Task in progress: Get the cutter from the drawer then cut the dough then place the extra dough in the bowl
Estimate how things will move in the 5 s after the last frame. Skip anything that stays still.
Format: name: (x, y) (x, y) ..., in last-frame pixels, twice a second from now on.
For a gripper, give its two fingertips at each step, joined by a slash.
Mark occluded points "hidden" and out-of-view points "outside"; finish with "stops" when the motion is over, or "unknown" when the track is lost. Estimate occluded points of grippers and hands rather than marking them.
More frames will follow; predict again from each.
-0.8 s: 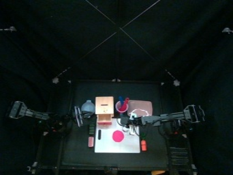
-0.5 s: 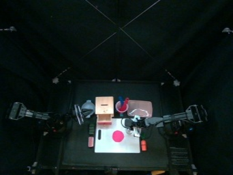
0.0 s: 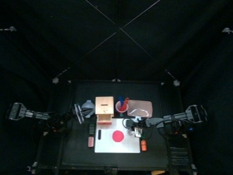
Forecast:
left gripper: (93, 110)/(93, 108) (92, 109)/(92, 108) (92, 108)/(92, 107) (89, 110)/(90, 108) (88, 110)/(89, 109) (93, 105)/(95, 104) (99, 101)/(101, 100) (100, 101)/(102, 100) stops
right gripper: (129, 130)/(129, 129) (129, 131)/(129, 129) (128, 132)/(128, 128) (118, 133)/(118, 129) (110, 133)/(110, 130) (106, 133)/(106, 130) (106, 132)/(106, 128) (105, 130)/(106, 127) (105, 129)/(105, 126) (105, 127)/(105, 124) (105, 125)/(105, 122)

